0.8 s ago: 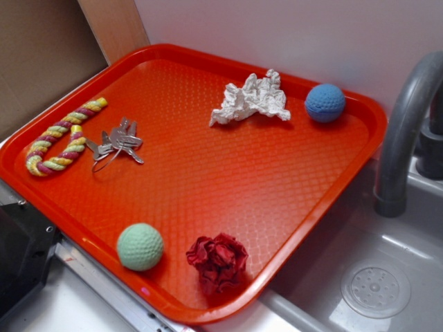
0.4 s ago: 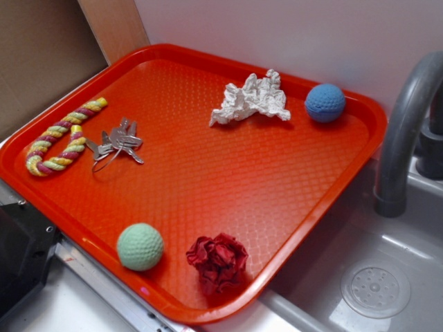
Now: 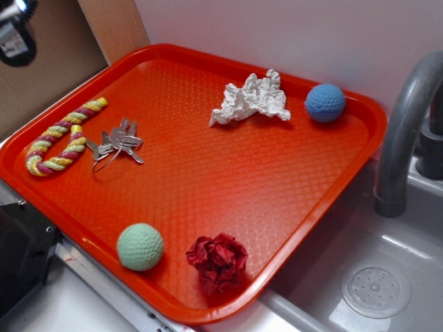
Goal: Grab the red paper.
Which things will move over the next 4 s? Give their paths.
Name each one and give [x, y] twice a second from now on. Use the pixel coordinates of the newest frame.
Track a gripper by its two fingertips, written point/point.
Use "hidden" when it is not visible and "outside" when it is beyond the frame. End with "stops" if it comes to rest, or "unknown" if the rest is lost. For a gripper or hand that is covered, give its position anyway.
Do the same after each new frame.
crumpled red paper: [217, 261] [217, 261] [217, 261] [217, 261] [227, 259] [237, 257] [204, 189] [160, 105] [116, 21]
robot's right gripper: [27, 13]/[37, 43] [172, 43]/[153, 86] [233, 125]/[178, 164] [250, 214]/[184, 241] [272, 266]/[205, 291] [273, 271]/[218, 292] [261, 254]/[216, 275] [221, 112]/[193, 139] [123, 11]/[118, 37]

